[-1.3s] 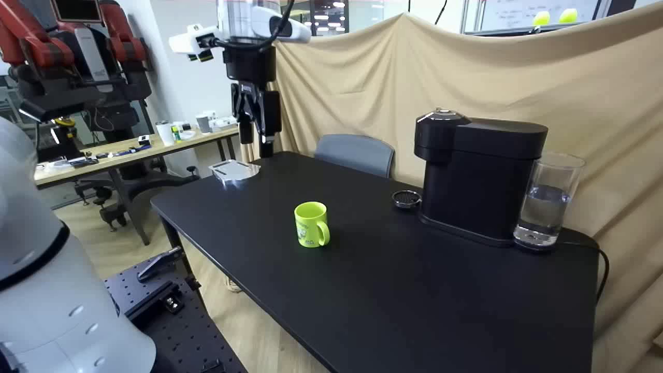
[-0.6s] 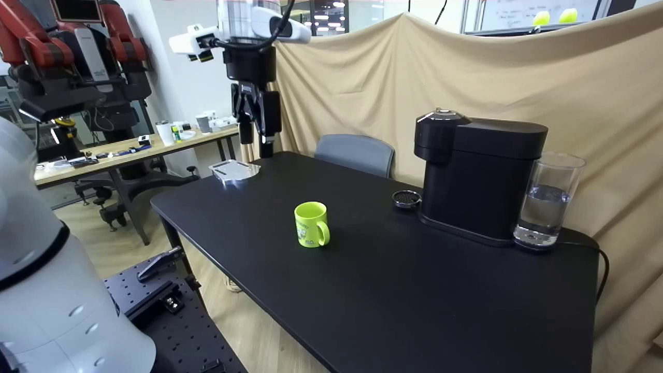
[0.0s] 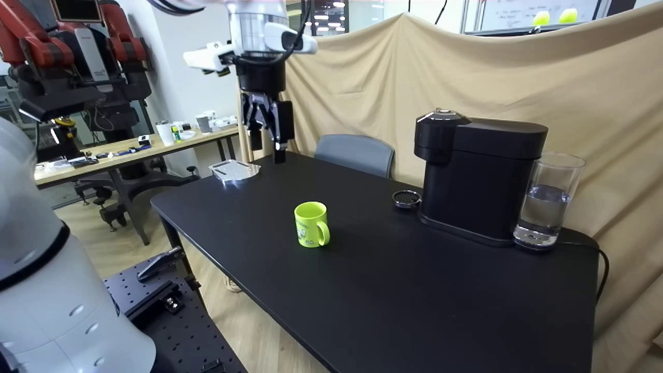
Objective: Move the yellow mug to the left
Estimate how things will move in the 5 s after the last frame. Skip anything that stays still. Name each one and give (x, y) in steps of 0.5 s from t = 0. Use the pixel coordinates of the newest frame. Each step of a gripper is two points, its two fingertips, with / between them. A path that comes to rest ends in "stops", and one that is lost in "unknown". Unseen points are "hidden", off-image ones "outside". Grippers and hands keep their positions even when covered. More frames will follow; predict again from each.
yellow-green mug: (312, 225) (312, 225) (312, 225) (312, 225) (312, 225) (312, 225) (312, 224) (307, 206) (300, 196) (293, 203) (288, 206)
black two-finger gripper: (257, 149)/(280, 162) (270, 164)/(293, 175) (283, 180)/(307, 188) (292, 192)/(315, 199) (291, 200)/(310, 208) (298, 210)/(308, 215) (301, 211)/(304, 213) (295, 196)/(298, 198) (288, 186)/(291, 188) (280, 192)/(283, 194) (273, 193)/(282, 197)

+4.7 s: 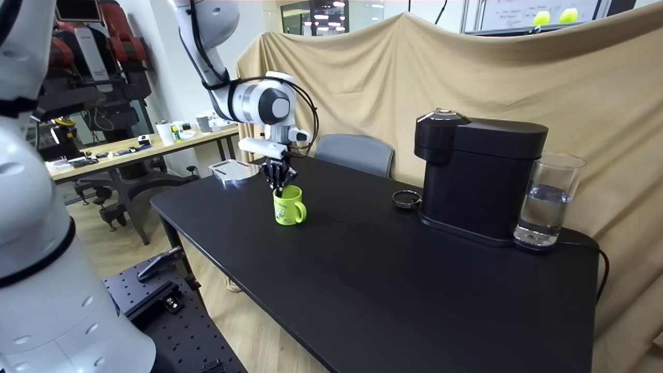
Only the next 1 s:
black two-finger gripper: (277, 195)/(280, 197) (270, 191)/(283, 196) (257, 174)/(284, 182)

